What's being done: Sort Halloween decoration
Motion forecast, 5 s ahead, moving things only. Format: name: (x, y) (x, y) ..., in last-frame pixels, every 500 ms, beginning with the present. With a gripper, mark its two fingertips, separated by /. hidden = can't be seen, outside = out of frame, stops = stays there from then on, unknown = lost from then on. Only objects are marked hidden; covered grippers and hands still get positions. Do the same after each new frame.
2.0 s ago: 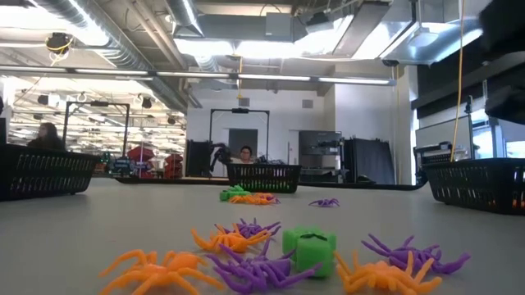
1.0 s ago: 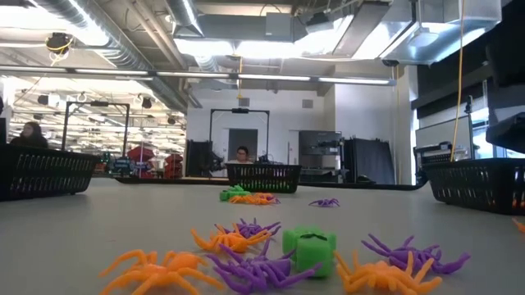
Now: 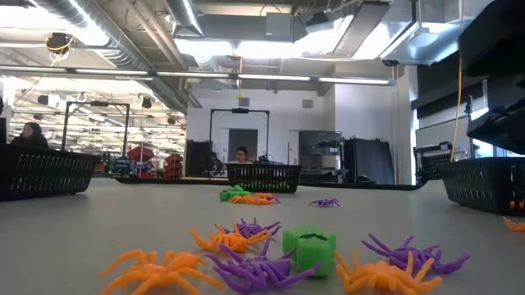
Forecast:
black plastic basket: (492, 186) (502, 188) (503, 187) (503, 187) (501, 187) (493, 186) (485, 185) (481, 184) stops
orange toy spider: (518, 225) (488, 227) stops
robot's right gripper: outside outside outside outside outside outside (522, 125)/(518, 131) outside outside outside outside

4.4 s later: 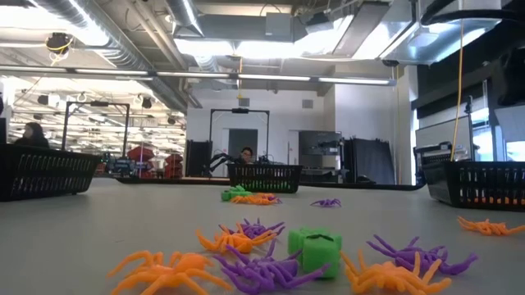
robot's right gripper: outside outside outside/(328, 0) outside outside outside outside outside outside outside outside

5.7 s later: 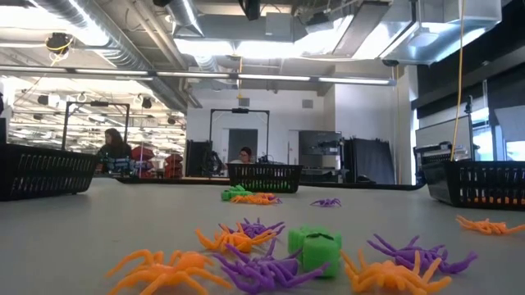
purple toy spider: (326, 202) (326, 202) (326, 202) (326, 202) (326, 202) (326, 202) (326, 202) (326, 202) (313, 176) (298, 142) (283, 109)
robot's left gripper: outside outside outside (72, 82)/(72, 81) (68, 95)/(73, 82) outside outside (156, 0)/outside outside (159, 0)/outside (169, 12)/outside
robot's right gripper: outside outside outside/(206, 7) outside/(209, 11) (238, 22)/(244, 49) (307, 119)/(311, 134) (327, 192)/(334, 192) (325, 199)/(330, 201) (325, 213)/(326, 213) (331, 181)/(331, 182) (297, 121)/(297, 121)

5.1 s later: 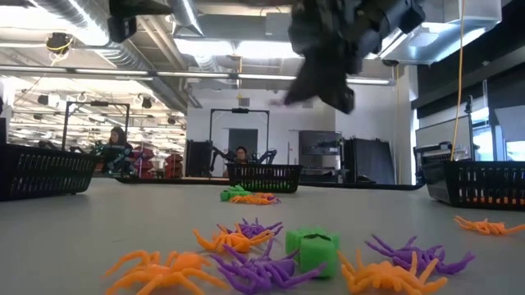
purple toy spider: (280, 102) (235, 20) (231, 5) (231, 5) (231, 6) (218, 5) (51, 75) (43, 90) (35, 104) (29, 118) (25, 131)
robot's left gripper: (174, 12)/outside (204, 20)/outside (228, 19)/outside (237, 20)/outside (237, 8)/(237, 6) (228, 2)/(228, 2) (96, 85)/(96, 85) (37, 107)/(42, 99) (31, 108)/(40, 96) (20, 126)/(36, 118) (24, 138)/(36, 135)
robot's right gripper: (282, 100)/(282, 100) (242, 24)/(242, 24) (239, 8)/(239, 9) (239, 8)/(239, 9) (240, 11)/(240, 11) (239, 7)/(243, 16) (241, 8)/(251, 34) (243, 13)/(253, 36) (250, 33)/(261, 53) stops

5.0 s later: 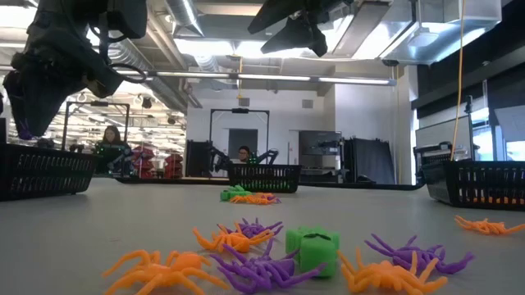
purple toy spider: (270, 199) (270, 199) (270, 199) (270, 199) (270, 199) (270, 199) (270, 199) (270, 198) (267, 187) (263, 162) (226, 75)
orange toy spider: (251, 200) (251, 200) (251, 200) (251, 200) (251, 200) (251, 200) (251, 200) (253, 197) (259, 195) (265, 200) (267, 202)
robot's left gripper: (24, 138)/(36, 135) (33, 138)/(34, 138) (27, 139)/(39, 136) (154, 57)/(164, 19) (191, 21)/outside (191, 34)/(202, 3) (162, 76)/(180, 52) (164, 73)/(181, 48) (165, 73)/(181, 48) (165, 73)/(181, 48) (171, 58)/(178, 29)
robot's right gripper: (250, 33)/(261, 53) (250, 33)/(261, 53) (250, 33)/(261, 53) (250, 33)/(261, 53) (249, 33)/(260, 52) (248, 35)/(259, 54) (254, 132)/(268, 142) (268, 205)/(283, 206) (275, 207)/(279, 207) (276, 175)/(276, 175) (228, 70)/(228, 70)

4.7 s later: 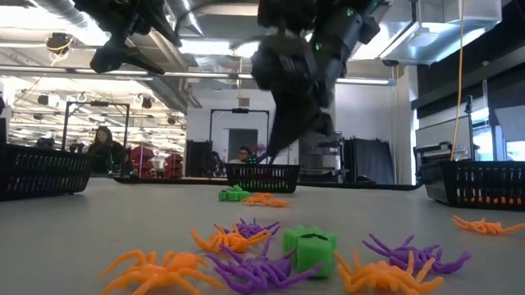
purple toy spider: (262, 152) (202, 24) hidden hidden hidden hidden (63, 84) hidden hidden hidden hidden
robot's left gripper: (165, 73)/(181, 48) (188, 7)/outside outside outside outside (177, 4)/(177, 4) (39, 94)/(38, 91) (87, 78)/(86, 62) (155, 5)/outside (160, 6)/outside (160, 7)/outside
robot's right gripper: (268, 152)/(268, 152) (214, 26)/(214, 26) outside outside outside outside/(214, 8) outside/(213, 21) (231, 41)/(240, 83) (282, 139)/(293, 151) (284, 206)/(294, 208) (288, 208)/(290, 208)

